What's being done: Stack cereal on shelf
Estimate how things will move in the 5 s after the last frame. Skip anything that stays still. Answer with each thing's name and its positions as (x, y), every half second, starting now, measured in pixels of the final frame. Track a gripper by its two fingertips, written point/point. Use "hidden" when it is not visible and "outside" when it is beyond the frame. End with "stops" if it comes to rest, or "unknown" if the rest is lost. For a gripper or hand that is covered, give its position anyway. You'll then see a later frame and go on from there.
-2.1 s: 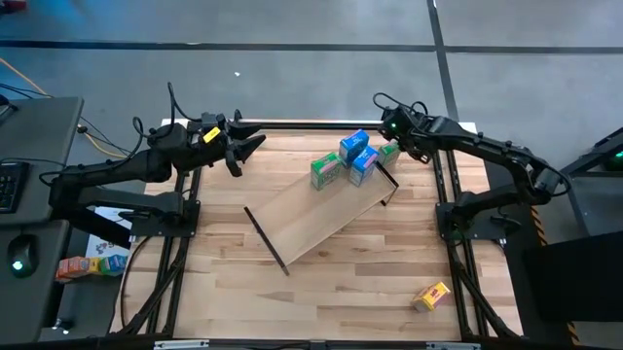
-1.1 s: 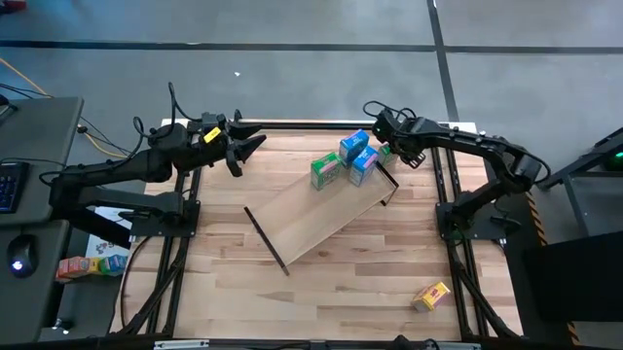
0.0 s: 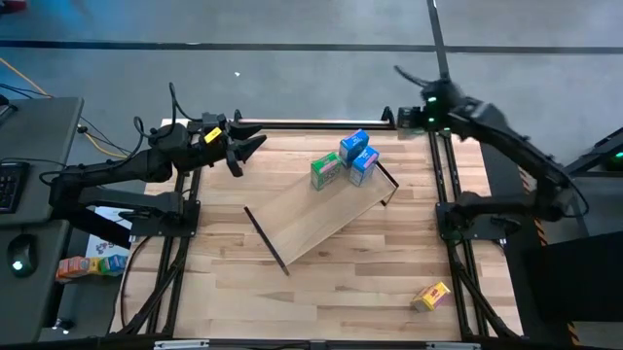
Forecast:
green cereal box: (413, 122) (378, 156) (347, 185) (340, 188) stops
robot's left gripper: (263, 127)/(266, 136) (263, 127)/(267, 135) (263, 127)/(267, 135) (263, 127)/(267, 136) (263, 127)/(267, 136) (263, 127)/(267, 136) (269, 130)/(273, 138) (261, 127)/(264, 138) (258, 127)/(260, 138) (257, 114)/(264, 124) (233, 120)/(245, 127)
robot's right gripper: (408, 116)/(415, 117) (385, 123)/(386, 118) (351, 187)/(349, 178) (340, 196)/(337, 188) (337, 196)/(334, 189) (336, 197)/(331, 185) (337, 191)/(330, 177) (352, 171)/(350, 155) (366, 151)/(367, 139) (366, 140)/(368, 129) (367, 139)/(368, 128)

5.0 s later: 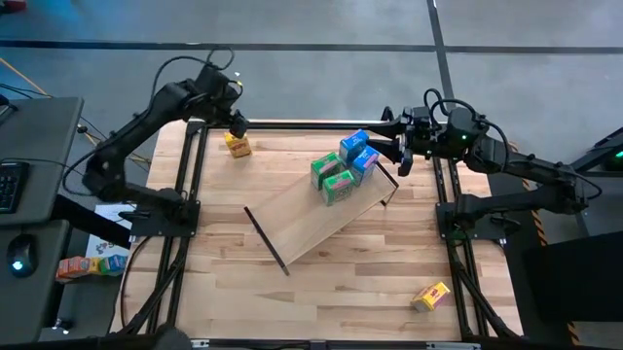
yellow cereal box: (237, 144) (237, 144) (237, 144) (237, 144) (235, 135) (249, 160) (268, 194) (270, 204) stops
robot's left gripper: (233, 120)/(245, 127) (231, 128)/(242, 138) (231, 131)/(240, 143) (233, 137)/(240, 147) (232, 133)/(237, 138) (248, 137)/(254, 142) (260, 201)/(264, 207) (256, 197)/(262, 203) (261, 197)/(267, 204) stops

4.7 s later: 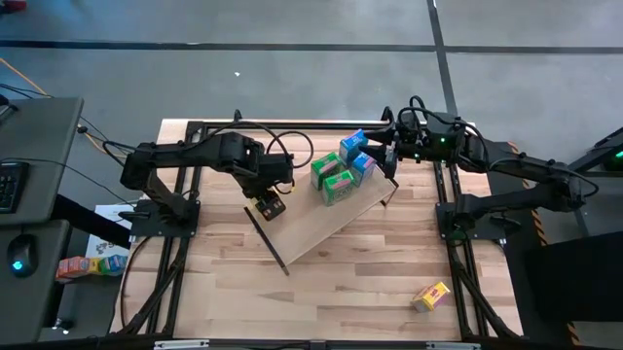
robot's left gripper: (260, 194)/(269, 205) (263, 190)/(272, 202) (278, 135)/(285, 151) (271, 128)/(276, 143) stops
robot's right gripper: (359, 146)/(363, 136) (359, 145)/(363, 135) (359, 144)/(363, 134) (359, 141)/(362, 131) (359, 139)/(362, 128) (359, 141)/(361, 130) (359, 150)/(359, 139) (359, 151)/(359, 140) (363, 161)/(359, 151) (371, 187)/(366, 175) (362, 204)/(357, 191)

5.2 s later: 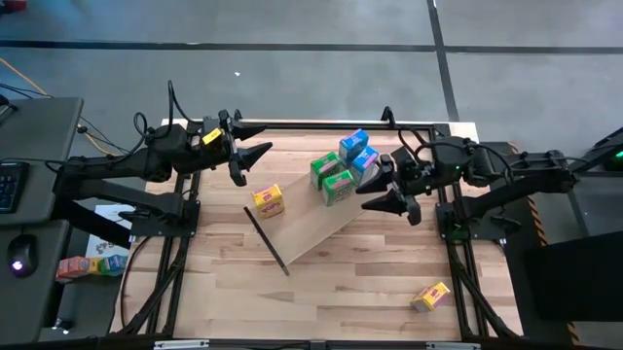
yellow cereal box: (430, 297) (430, 297) (430, 297) (430, 297) (430, 297) (430, 297) (430, 297) hidden hidden (322, 217) (304, 224)
robot's right gripper: (363, 205)/(357, 193) (371, 221)/(364, 210) (420, 267)/(420, 258) (445, 295)/(440, 280) (439, 300)/(431, 285) (442, 303)/(435, 284) (445, 310)/(433, 288) (433, 308)/(424, 290) (431, 292)/(428, 284) (352, 222)/(350, 213) (315, 226)/(313, 219)

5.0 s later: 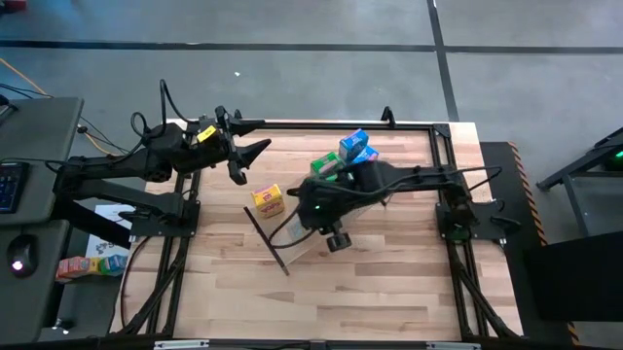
robot's right gripper: (314, 226)/(312, 219) (310, 230)/(307, 221) (306, 230)/(299, 213) (319, 214)/(313, 196) (338, 232)/(337, 230) (337, 237)/(337, 237) (316, 238)/(316, 238) (307, 235)/(307, 235) (307, 225)/(307, 225) (308, 221)/(308, 221) (338, 220)/(338, 220)

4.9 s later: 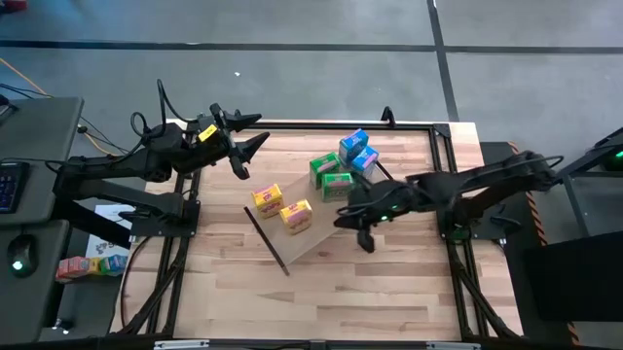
robot's left gripper: (262, 116)/(269, 132) (268, 130)/(272, 143) (253, 158)/(253, 158) (235, 167)/(235, 167) (234, 176)/(234, 176) (241, 183)/(241, 183) stops
robot's right gripper: (332, 225)/(332, 225) (359, 187)/(359, 187) (357, 168)/(357, 168) (357, 161)/(357, 161) (357, 163)/(357, 163) (360, 170)/(360, 170) (397, 183)/(397, 183) (409, 198)/(409, 198) (397, 197)/(397, 197) (391, 204)/(391, 204) (390, 206)/(390, 206)

